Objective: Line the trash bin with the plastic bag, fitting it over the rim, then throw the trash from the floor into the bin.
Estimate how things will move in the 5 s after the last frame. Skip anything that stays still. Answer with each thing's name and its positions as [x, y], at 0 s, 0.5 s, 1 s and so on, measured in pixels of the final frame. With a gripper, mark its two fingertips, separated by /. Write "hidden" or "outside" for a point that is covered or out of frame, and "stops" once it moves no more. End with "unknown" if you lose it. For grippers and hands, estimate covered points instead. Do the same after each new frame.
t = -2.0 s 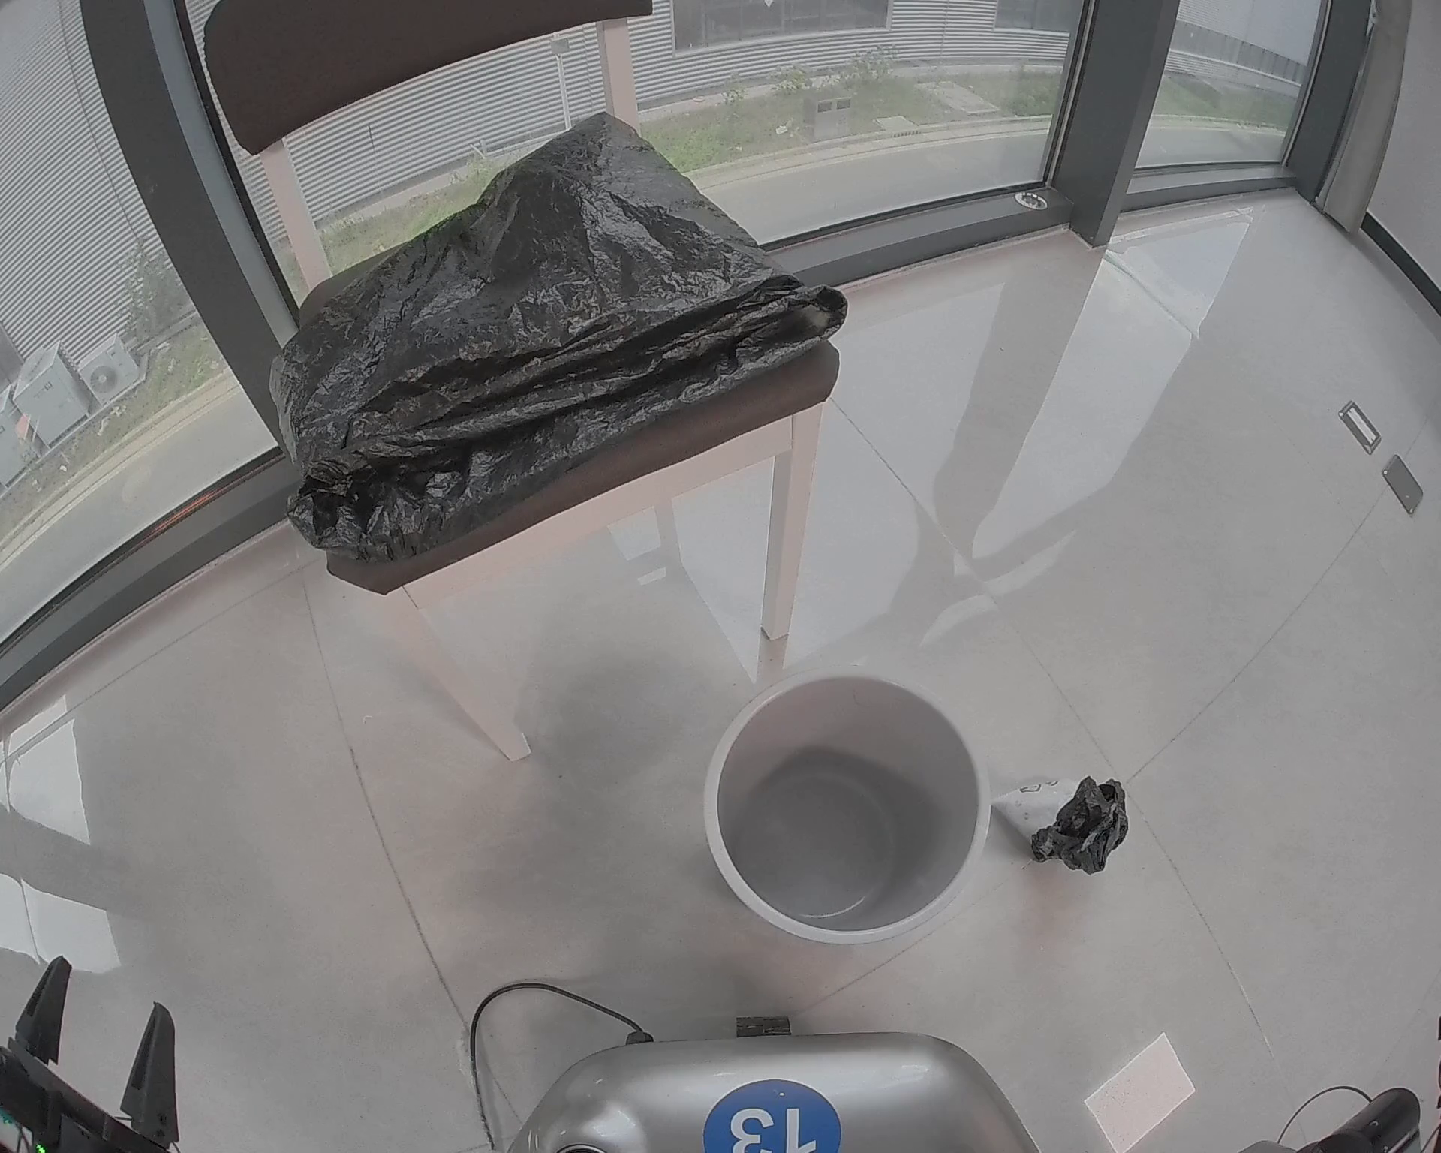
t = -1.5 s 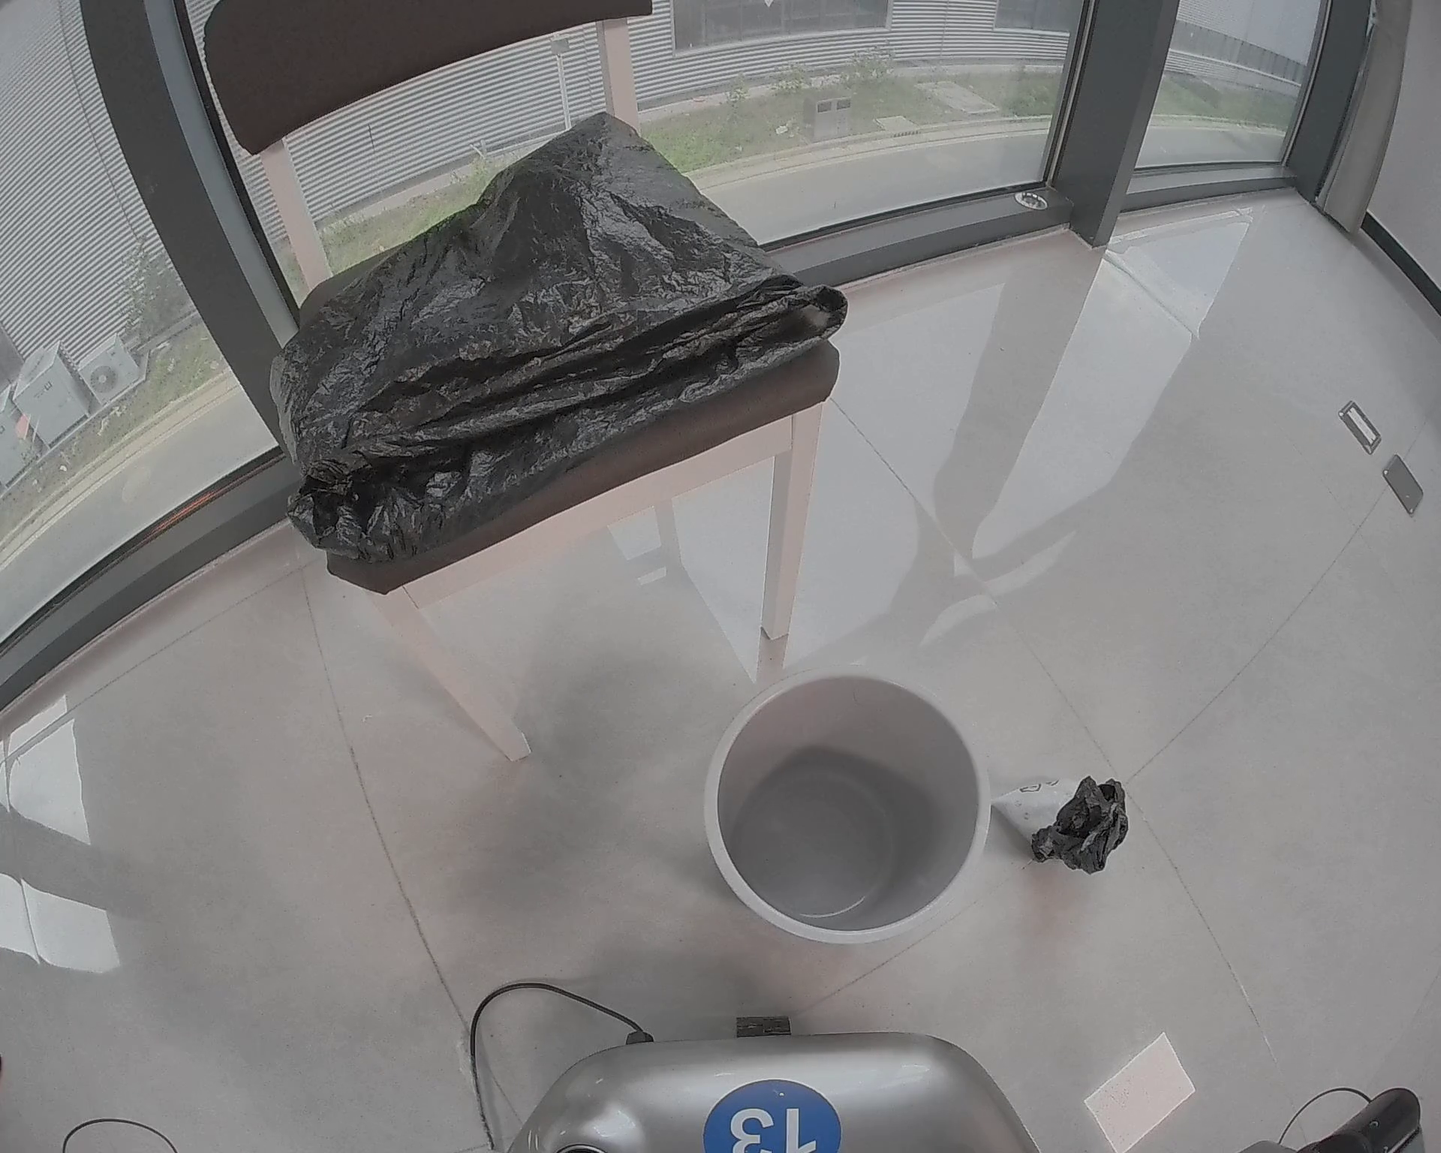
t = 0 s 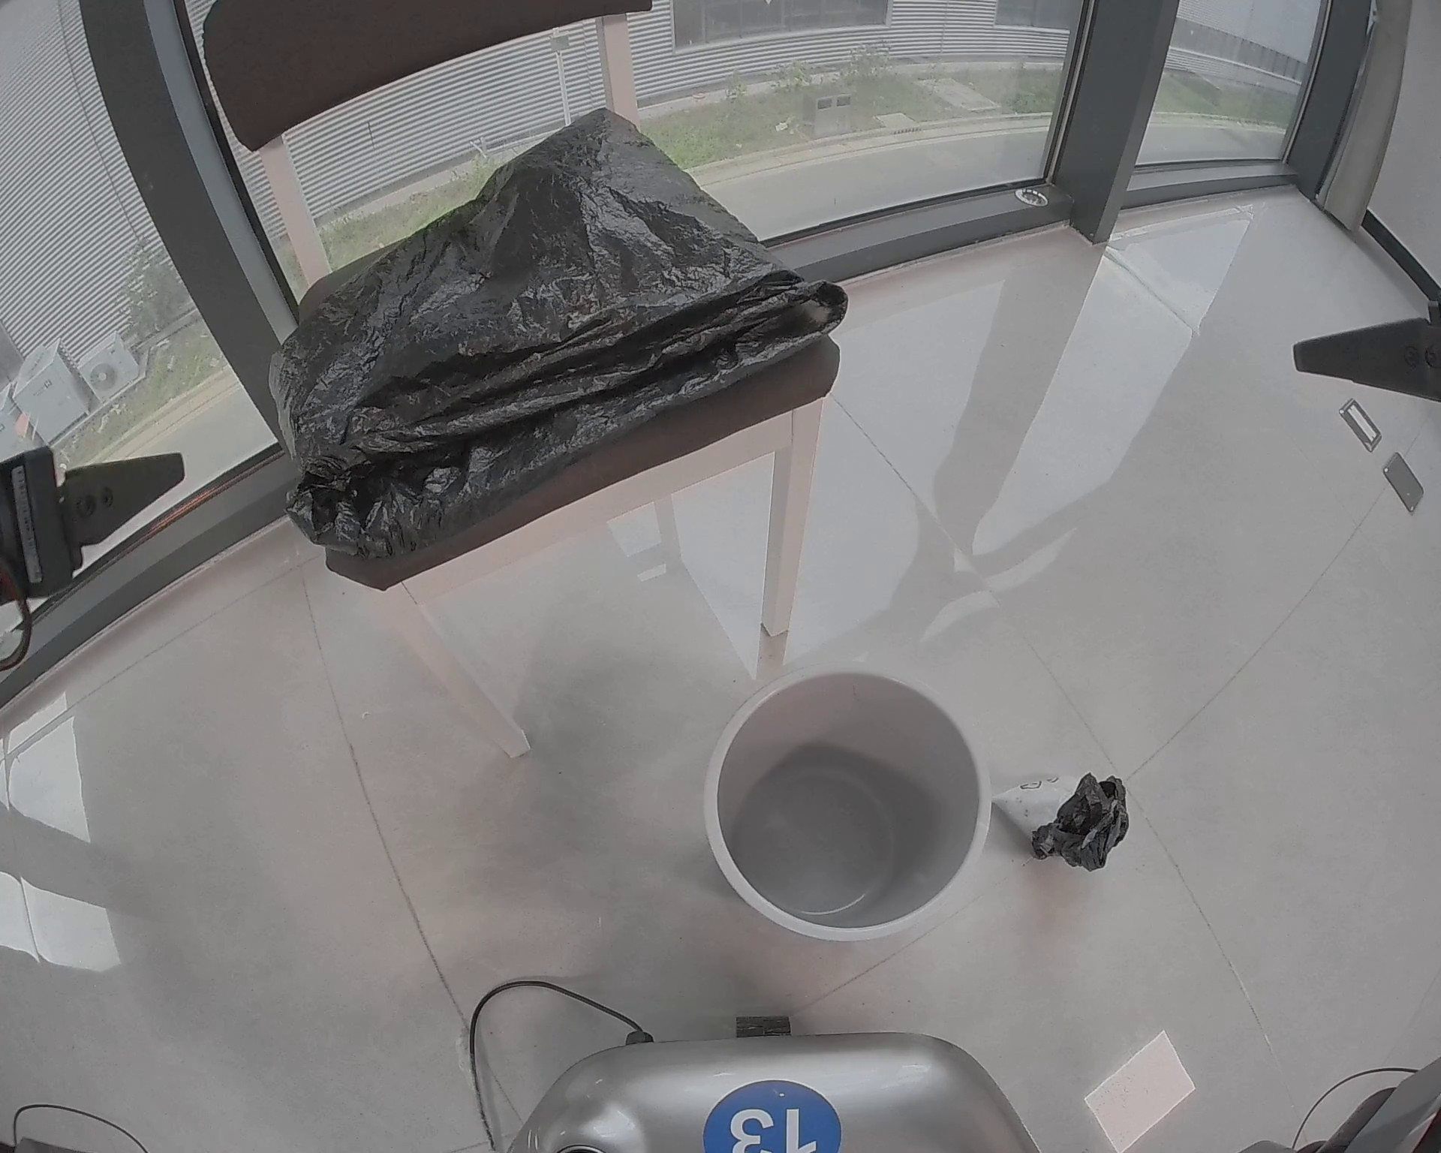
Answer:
black plastic bag: [540, 342] [540, 342] [540, 342] [540, 340] [539, 338] [541, 334] [589, 317] [620, 297] [633, 271] [674, 249] [736, 233]
robot's left gripper: [79, 496]/[183, 477] [159, 510]/[277, 492] [229, 502]/[349, 491] [261, 501]/[379, 495] [263, 490]/[377, 480] [326, 498]/[331, 497] [376, 397]/[381, 396] [397, 299]/[404, 298] [438, 175]/[445, 173] [533, 8]/[541, 5] outside
robot's right gripper: [1294, 360]/[1351, 377] [1255, 339]/[1318, 357] [1318, 308]/[1366, 333] [1392, 310]/[1420, 334] outside outside [1356, 420]/[1381, 400] [1182, 491]/[1250, 460] [1118, 570]/[1196, 517] [1103, 691]/[1178, 605] [1071, 733]/[1146, 629]

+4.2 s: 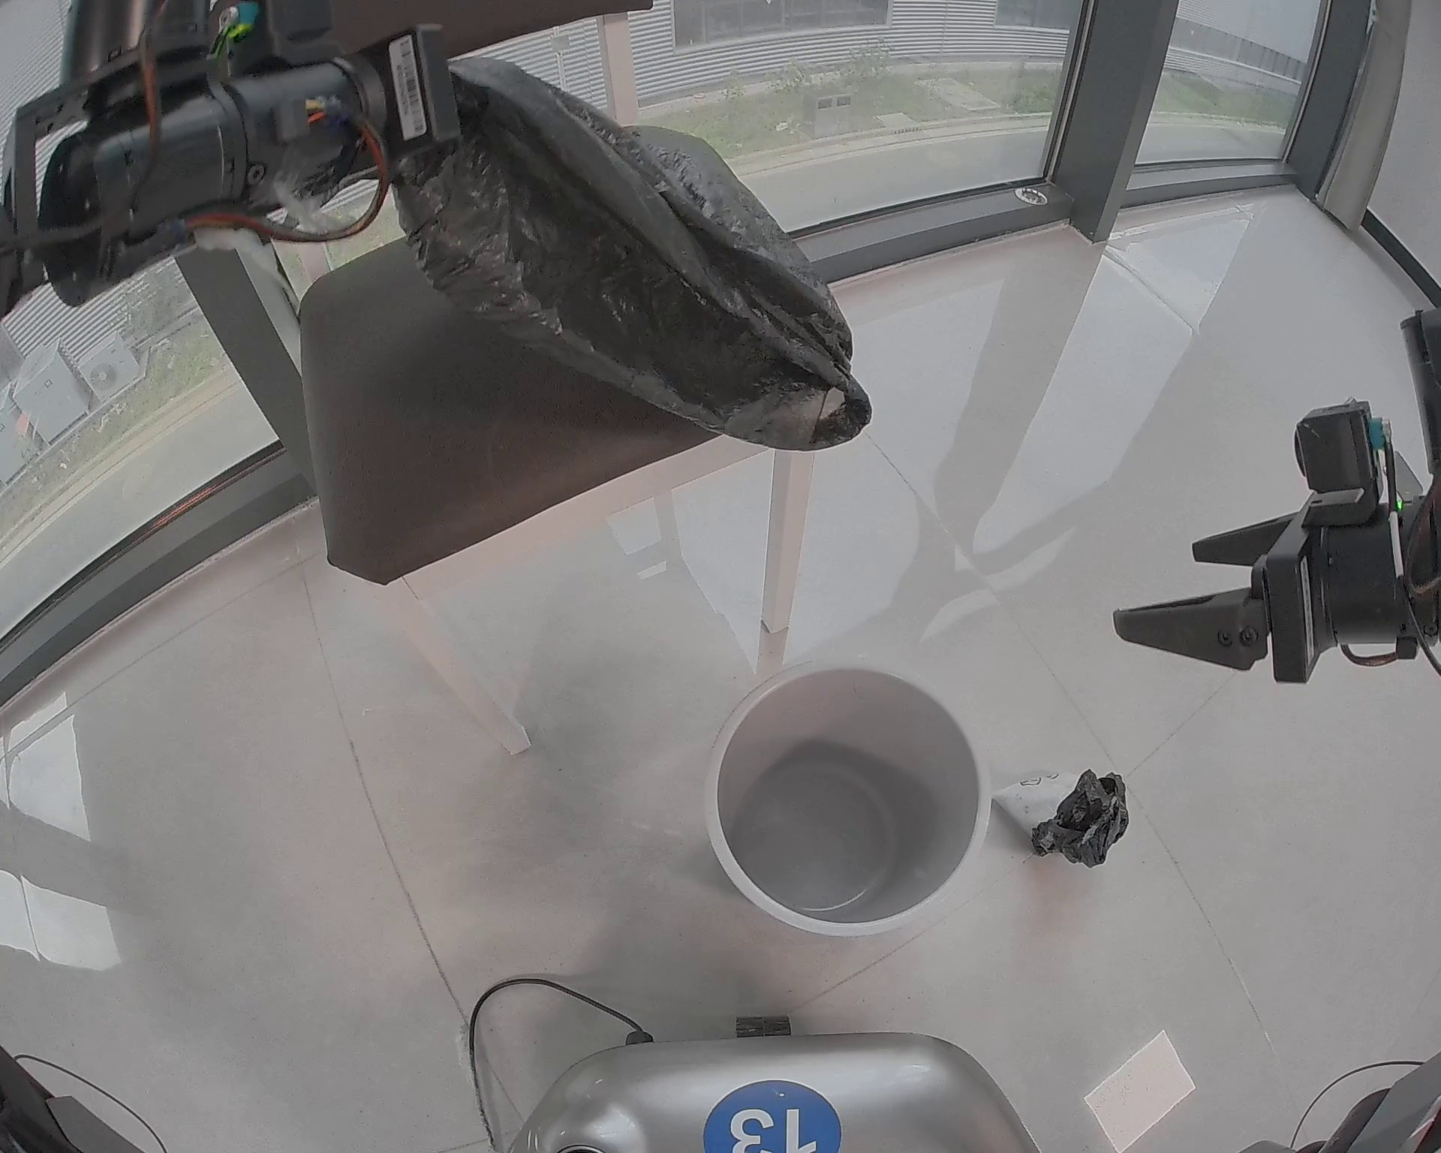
black plastic bag: [637, 259] [699, 243] [761, 227] [818, 212] [854, 205] [890, 197] [922, 224] [940, 390] [958, 555] [958, 684] [883, 670]
robot's left gripper: [461, 95]/[468, 93] outside outside outside outside outside outside [958, 65]/[971, 61] [921, 499]/[931, 499] [804, 556]/[813, 555] [665, 496]/[674, 494]
robot's right gripper: [1118, 626]/[1195, 561] [1089, 706]/[1164, 611] [1050, 753]/[1126, 642] [1001, 732]/[1084, 627] [953, 594]/[1048, 518] [925, 503]/[1023, 450] [964, 486]/[969, 483] [1129, 591]/[1134, 586] [1238, 780]/[1242, 773] [1131, 813]/[1135, 805] [891, 755]/[897, 748]

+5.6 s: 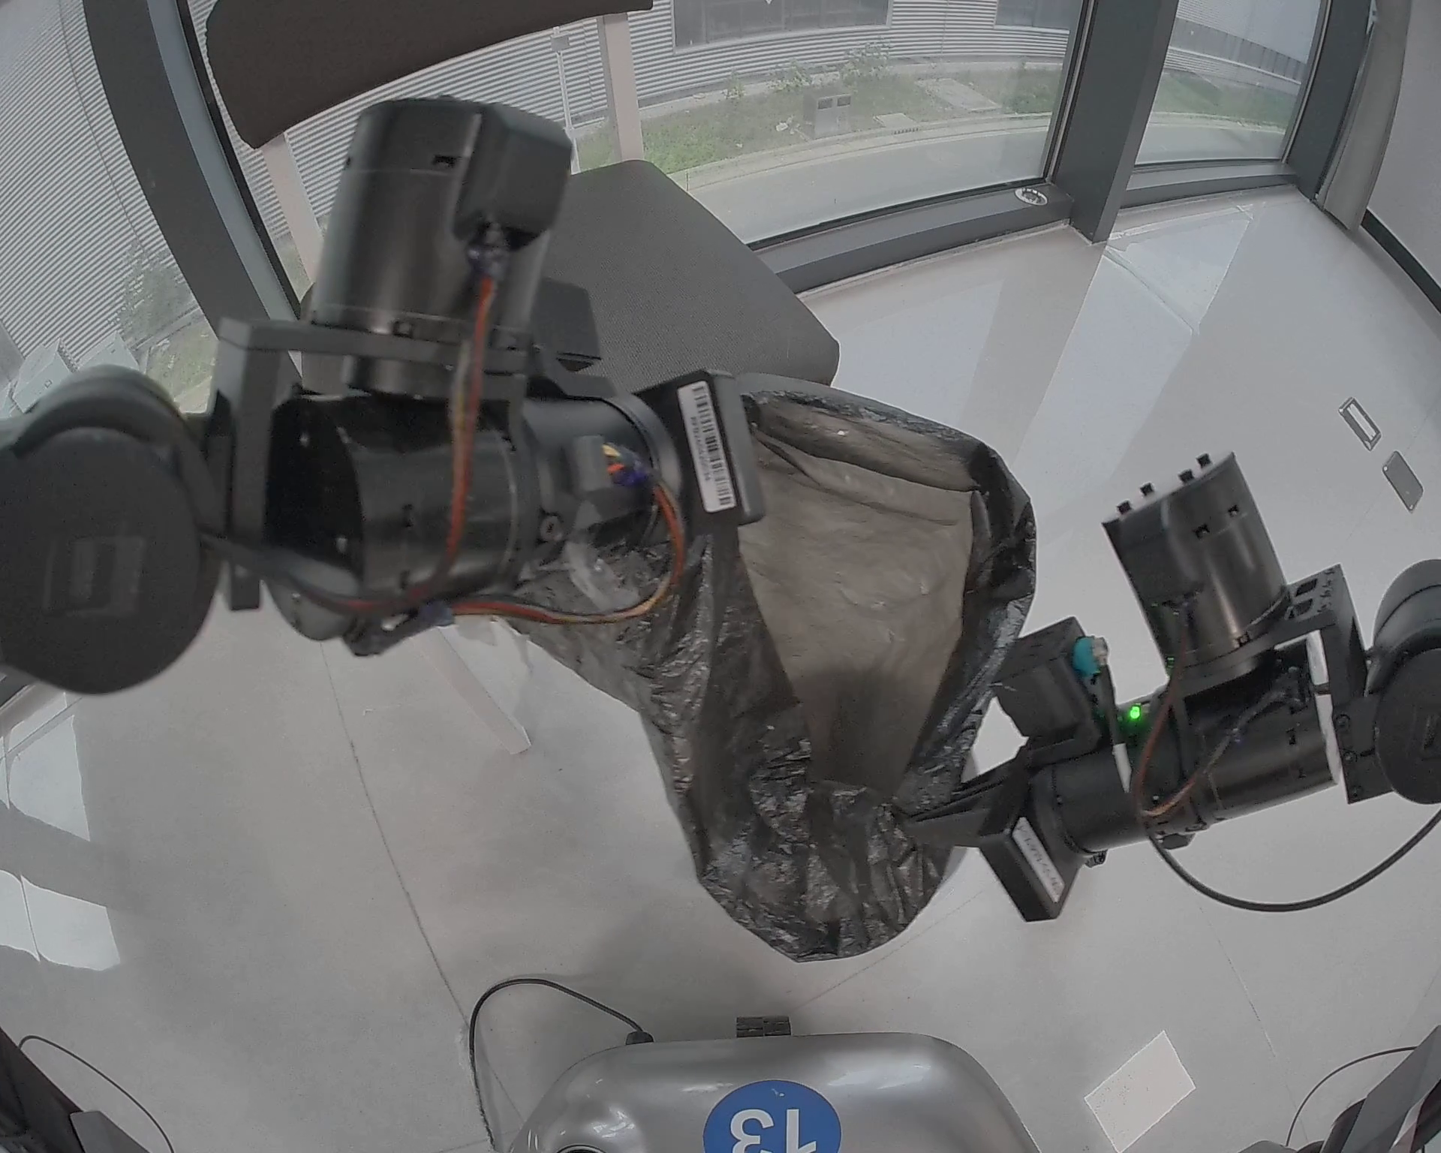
black plastic bag: [793, 653] [881, 747] [904, 784] [916, 794] [901, 786] [891, 798] [857, 787] [847, 780] [841, 770] [835, 761] [833, 757]
robot's left gripper: [722, 477]/[730, 474] [904, 592]/[912, 590] [987, 633]/[994, 631] [1000, 670]/[1007, 668] [954, 664]/[960, 661] [912, 680]/[917, 677] [786, 689]/[791, 686] [778, 688]/[783, 686] [806, 618]/[811, 615] [770, 625]/[775, 622] [742, 629]/[747, 626]
robot's right gripper: [912, 832]/[917, 825] [1090, 855]/[1095, 849] [1129, 850]/[1133, 844] [1134, 844]/[1138, 837] [1134, 843]/[1139, 836] [1133, 846]/[1137, 839] stops

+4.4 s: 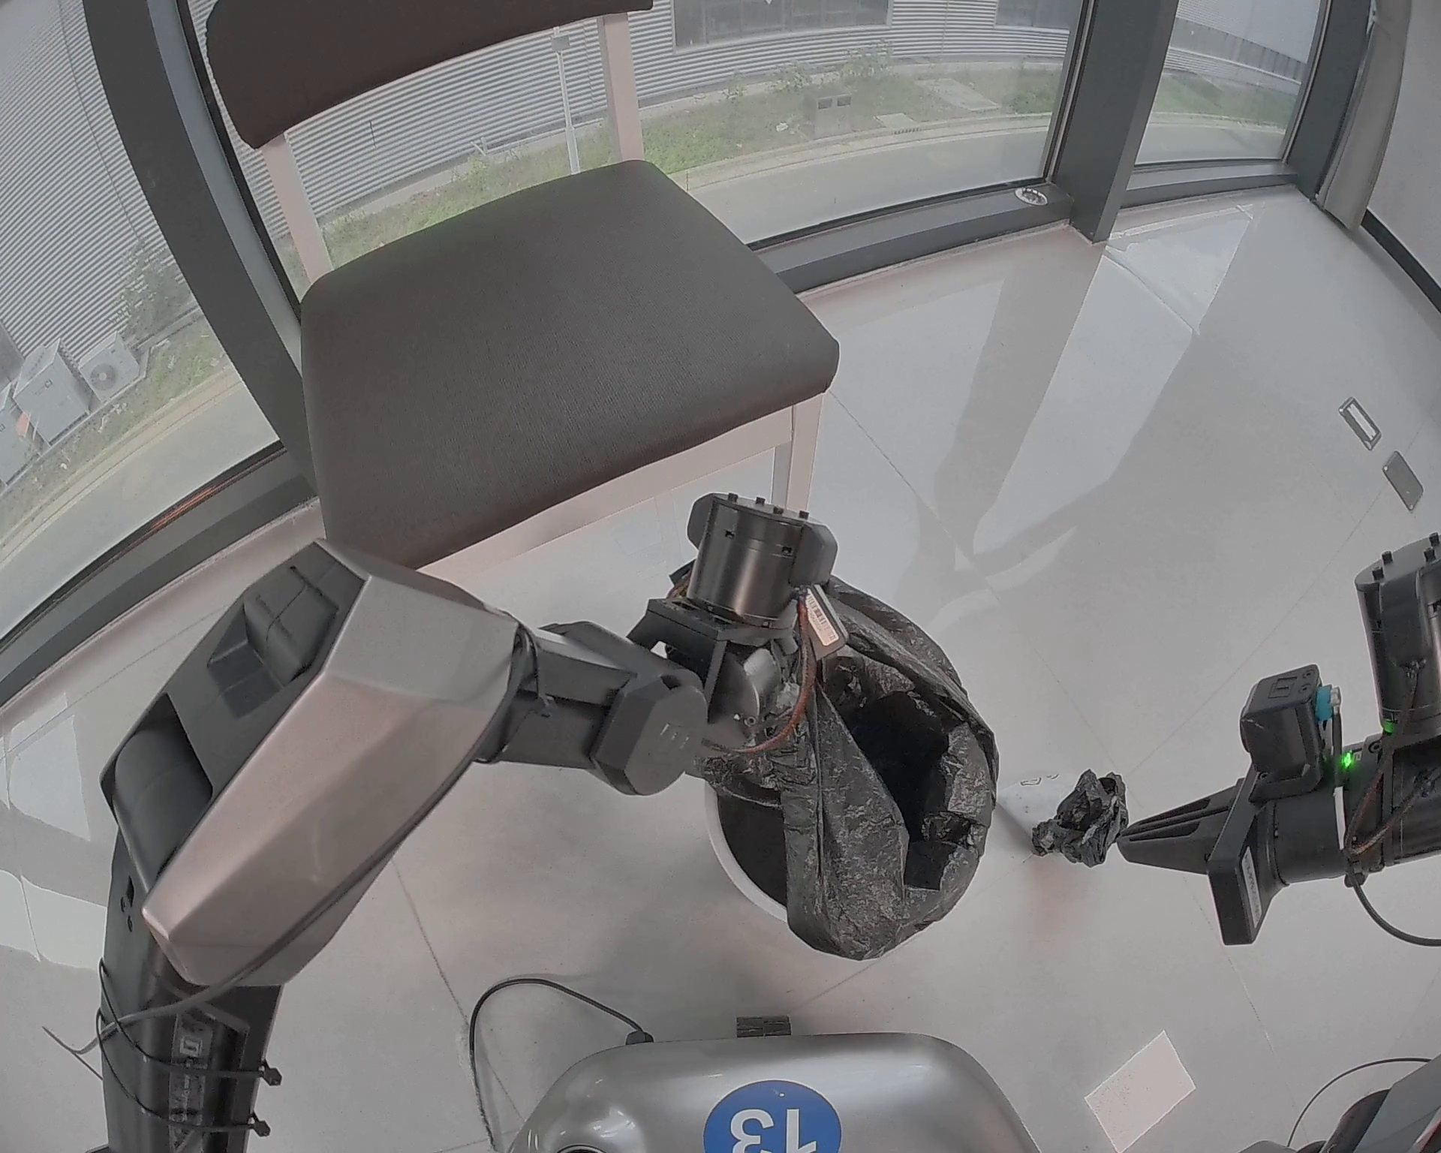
robot's left gripper: [789, 627]/[794, 624] [740, 633]/[745, 630] [765, 622]/[770, 619] [784, 622]/[789, 619] [734, 640]/[834, 596] [690, 615]/[821, 568] [629, 718]/[769, 688] [593, 718]/[712, 681] [640, 698]/[752, 651] [699, 673]/[814, 616] [764, 706]/[883, 658]
robot's right gripper: [1123, 850]/[1127, 843] [1124, 853]/[1128, 846] [1124, 852]/[1128, 845] [1123, 853]/[1127, 847] [1121, 850]/[1125, 844] [1108, 852]/[1113, 846] [1015, 831]/[1019, 824] [1005, 816]/[1010, 809] [1041, 813]/[1045, 806] [1065, 809]/[1070, 803] [1070, 805]/[1074, 798]

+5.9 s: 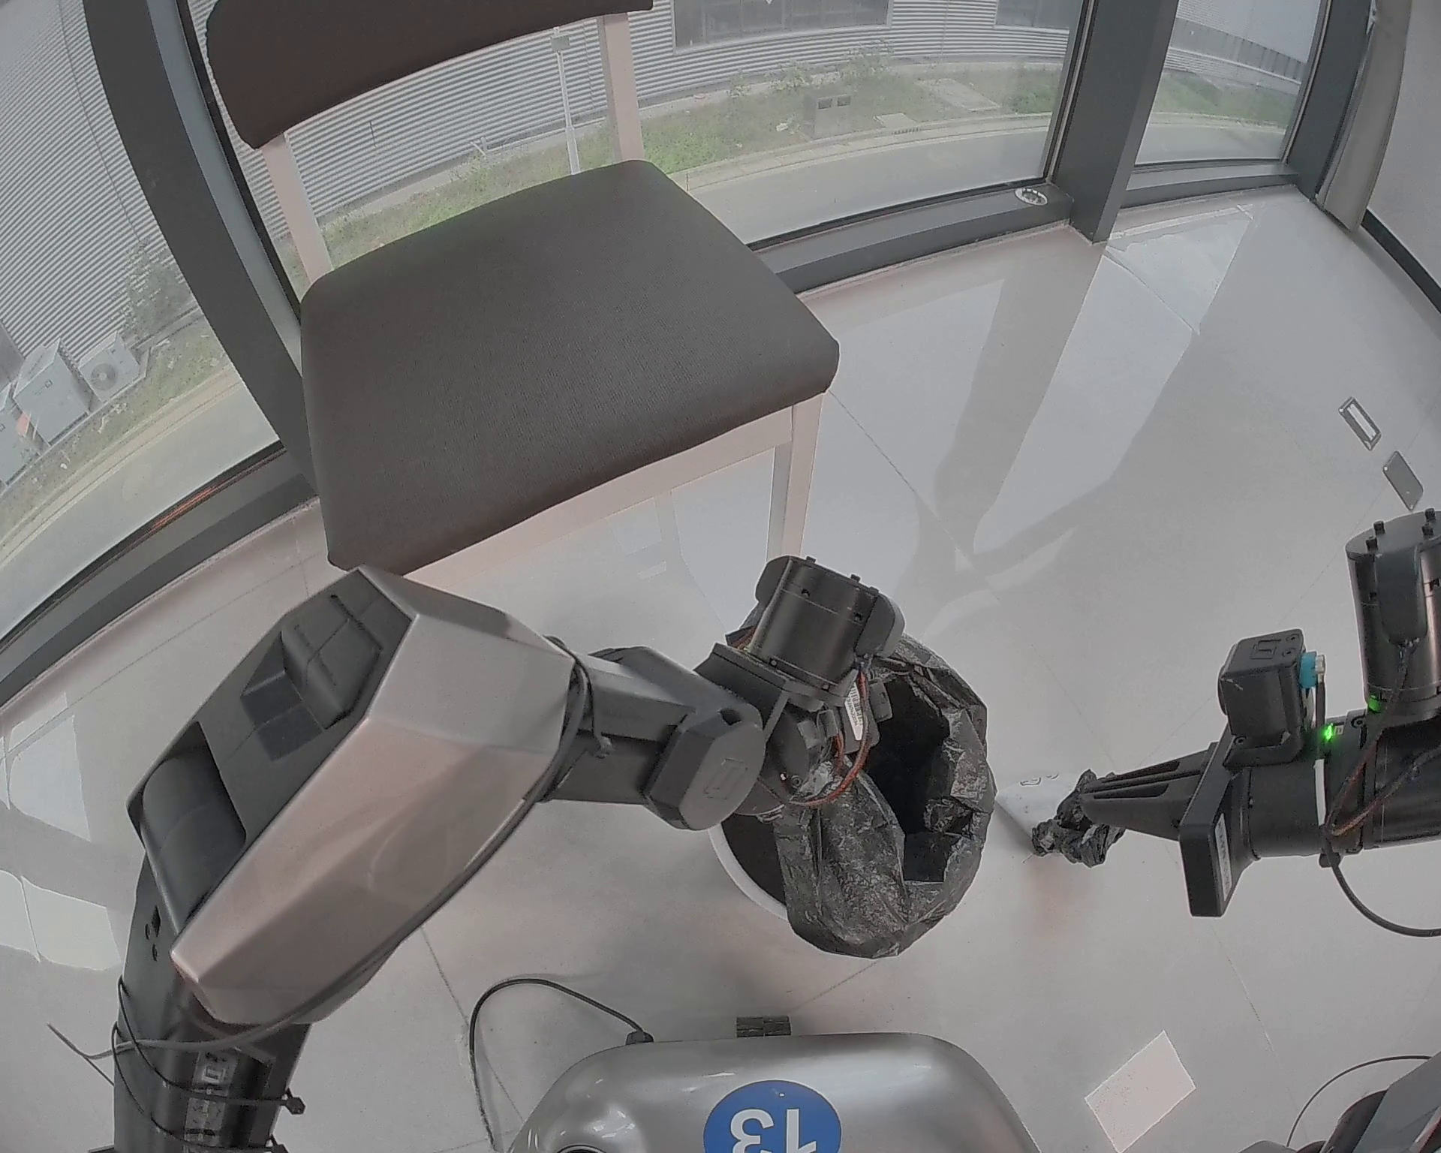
black plastic bag: [851, 779] [856, 779] [866, 779] [881, 778] [882, 781] [875, 784] [867, 785] stops
robot's left gripper: [753, 736]/[872, 701] [760, 732]/[856, 706] [818, 724]/[824, 722] [927, 712]/[933, 710] [904, 752]/[909, 749] [870, 747]/[874, 745] [839, 729]/[844, 727] [813, 750]/[819, 748] [728, 793]/[847, 749] [781, 776]/[907, 736] [803, 803]/[929, 768]
robot's right gripper: [1086, 808]/[1090, 802] [1167, 729]/[1172, 723] [1186, 704]/[1190, 699] [1180, 704]/[1185, 698] [1178, 703]/[1183, 697] [1177, 701]/[1182, 696] [1175, 698]/[1179, 693] stops

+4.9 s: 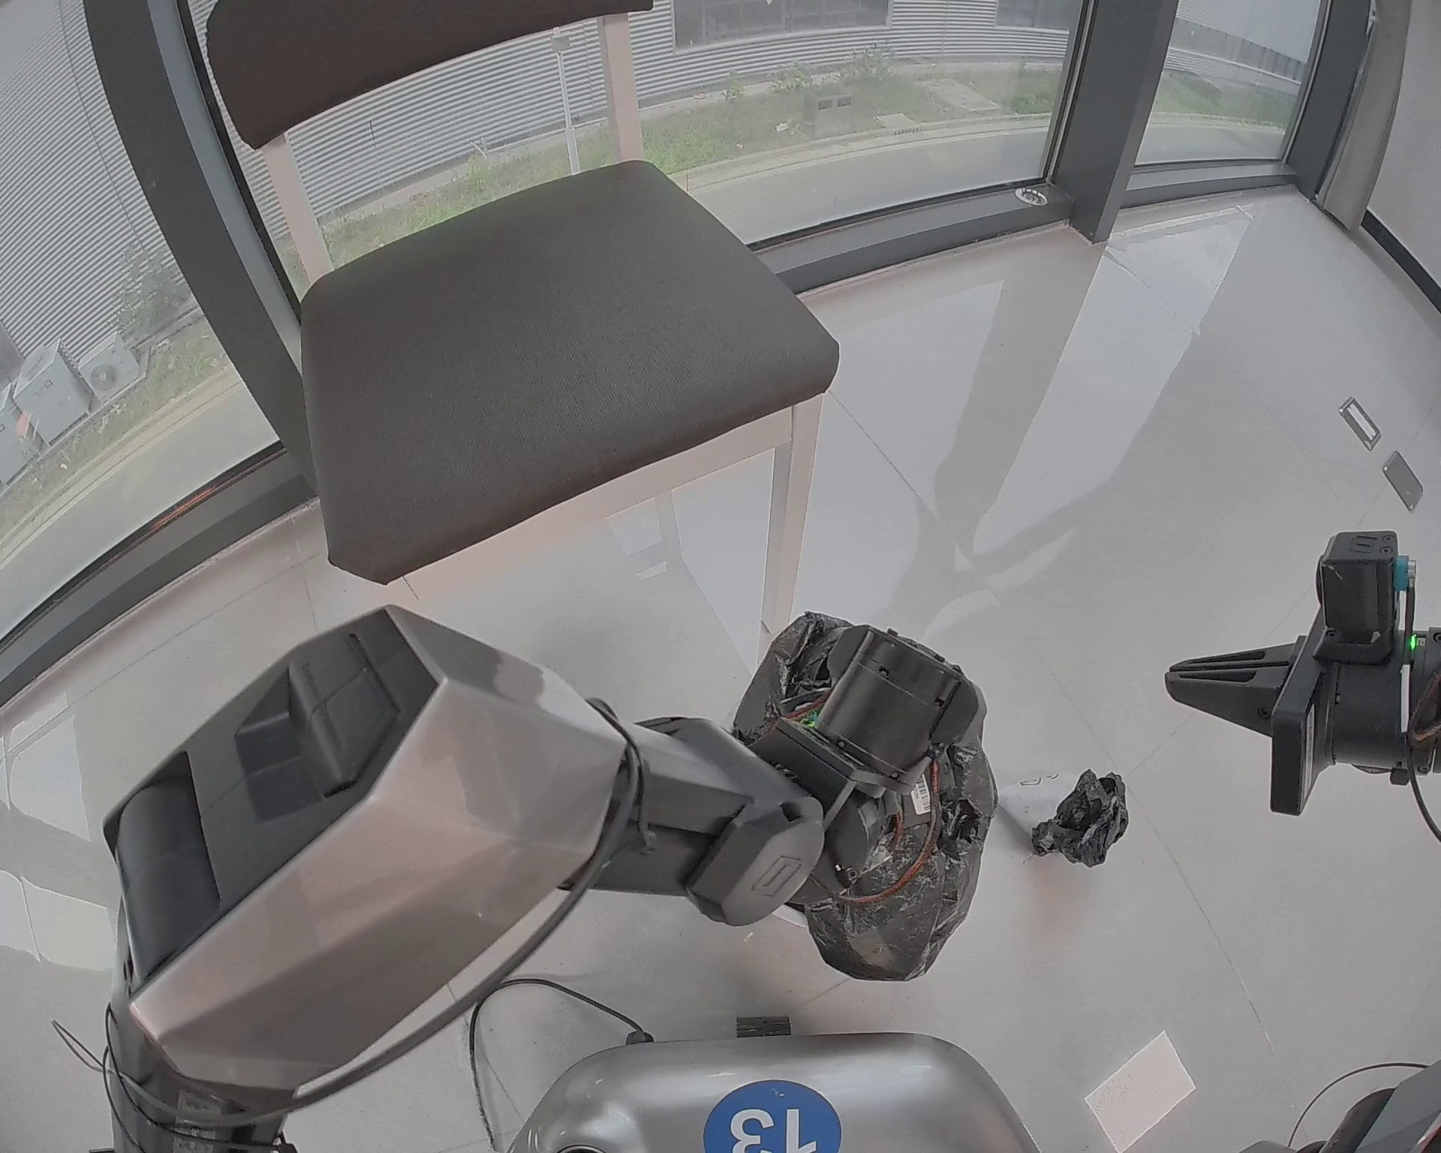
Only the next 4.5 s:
black plastic bag: [862, 793] [865, 793] [866, 793] [860, 797] [851, 802] [835, 797] [822, 790] [824, 789] stops
robot's left gripper: [806, 802]/[932, 767] [796, 804]/[920, 770] [841, 780]/[848, 778] [794, 807]/[800, 806] [739, 828]/[745, 828] [686, 807]/[692, 806] [637, 804]/[643, 804] [642, 798]/[648, 797] [625, 794]/[711, 789] [636, 719]/[766, 719]

